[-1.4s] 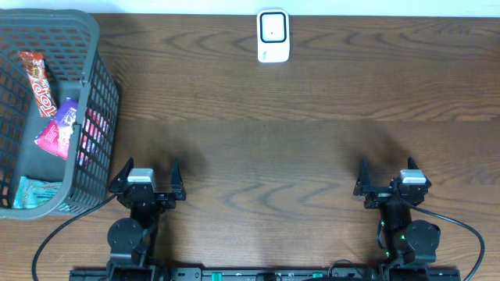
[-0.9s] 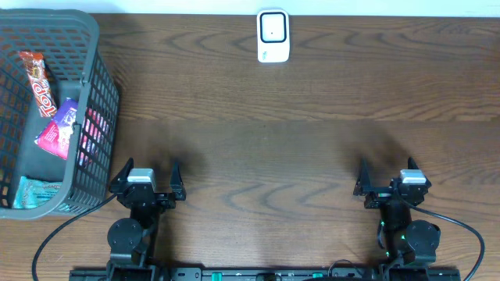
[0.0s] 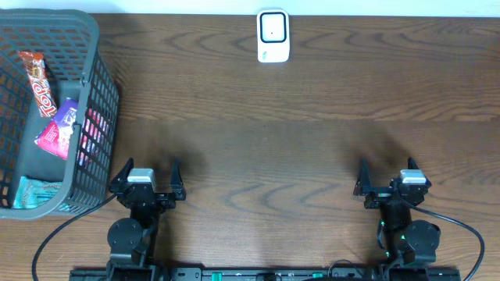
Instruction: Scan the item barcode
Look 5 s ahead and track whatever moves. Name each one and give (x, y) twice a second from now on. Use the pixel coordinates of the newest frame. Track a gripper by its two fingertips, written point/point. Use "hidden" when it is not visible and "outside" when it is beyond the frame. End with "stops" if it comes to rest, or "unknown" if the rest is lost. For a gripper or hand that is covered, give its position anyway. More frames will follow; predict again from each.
robot's left gripper: (134, 158)/(176, 160) (134, 158)/(176, 160) (134, 158)/(176, 160) (134, 158)/(176, 160) (134, 158)/(176, 160) (134, 158)/(176, 160) (134, 158)/(176, 160) (134, 158)/(176, 160) (138, 157)/(180, 160) (155, 144)/(200, 169) (111, 84)/(170, 101)

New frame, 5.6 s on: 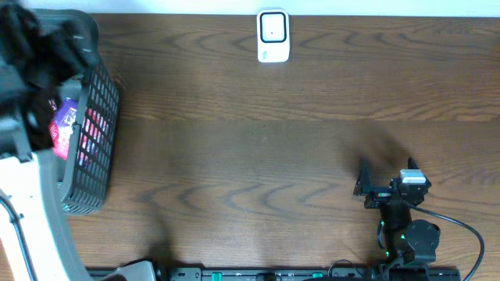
pink and purple packet: (70, 131) (70, 131) (70, 131) (53, 110) (36, 88) (19, 66) (133, 56) (271, 101) (288, 135) (284, 134) (284, 133)
robot's left gripper: (21, 58)/(72, 34) outside (30, 157)/(50, 120) (60, 158)/(76, 129) (72, 140)/(72, 138) outside (139, 57)/(141, 56) (267, 106)/(269, 105) (262, 132)/(292, 128) (147, 67)/(180, 48) outside/(9, 115)

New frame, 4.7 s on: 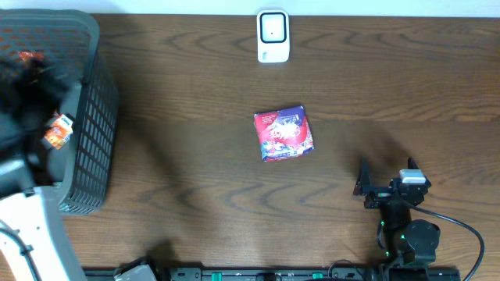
teal packet: hidden hidden (42, 194) (46, 187) (51, 179) (55, 172) (55, 172) (55, 172) (45, 150) (81, 93) (186, 83)
robot's left gripper: (24, 103)/(50, 67) (18, 171)/(30, 134) (42, 188)/(54, 161) (51, 188)/(53, 185) (41, 155)/(41, 154) outside (37, 168)/(45, 140) (57, 178)/(66, 155) (64, 159)/(65, 157) (1, 81)/(3, 78) (213, 80)/(215, 80)

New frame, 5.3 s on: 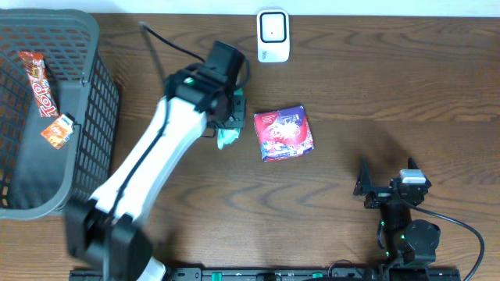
pink and purple packet: (284, 133) (288, 132) (299, 130) (305, 128) stops
teal packet: (230, 119) (246, 141) (265, 136) (268, 131) stops
small orange packet: (58, 131) (58, 131) (58, 131) (58, 131) (58, 131) (58, 131) (58, 131) (58, 131) hidden (56, 145) hidden
robot's left gripper: (229, 118)/(231, 118) (247, 141)/(249, 141) (267, 130)/(272, 130) (230, 105)/(249, 106) (43, 66)/(77, 35) (8, 118)/(31, 84) (55, 122)/(81, 99) (56, 133)/(78, 116) (57, 140)/(77, 122) (56, 146)/(75, 126) (48, 146)/(67, 124)

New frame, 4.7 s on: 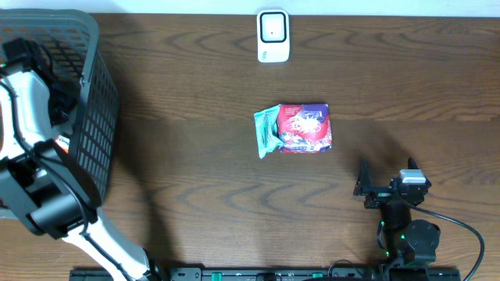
teal packet: (268, 131) (268, 131) (268, 131) (268, 131) (268, 131) hidden hidden (227, 108) stops
small orange packet: (56, 145) hidden hidden (76, 93) (148, 51) (201, 97) (254, 143) (241, 121) (260, 126) (266, 128) (266, 128)
robot's left gripper: (43, 137)/(63, 115) (54, 159)/(71, 140) (64, 151)/(65, 149) (7, 62)/(9, 59) (189, 60)/(192, 60) (271, 130)/(274, 130) (260, 139)/(262, 139) (238, 107)/(240, 107) (256, 117)/(275, 117) (206, 57)/(229, 51) (32, 58)/(54, 33)

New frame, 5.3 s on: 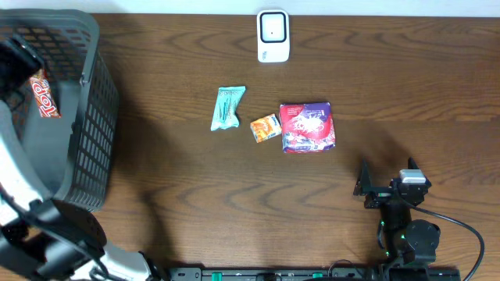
red-brown candy bar: (39, 84) (39, 84) (39, 84) (41, 87) (76, 71) (134, 43) (230, 83) (243, 104) (243, 114) (242, 125) (242, 125)
robot's left gripper: (13, 71)/(39, 51) (35, 94)/(60, 80) (31, 88)/(56, 76) (44, 83)/(45, 82) outside (106, 10)/(107, 9) (242, 77)/(244, 77) (239, 106)/(261, 104) (183, 76)/(224, 66) (146, 102)/(189, 88) (146, 102)/(189, 88)
robot's right gripper: (362, 159)/(405, 159) (362, 159)/(405, 159) (362, 159)/(405, 159) (362, 159)/(405, 159) (362, 159)/(405, 159) (362, 159)/(405, 159) (362, 159)/(405, 159) (362, 159)/(405, 159) (362, 159)/(405, 159) (362, 159)/(405, 159) (343, 164)/(381, 151)

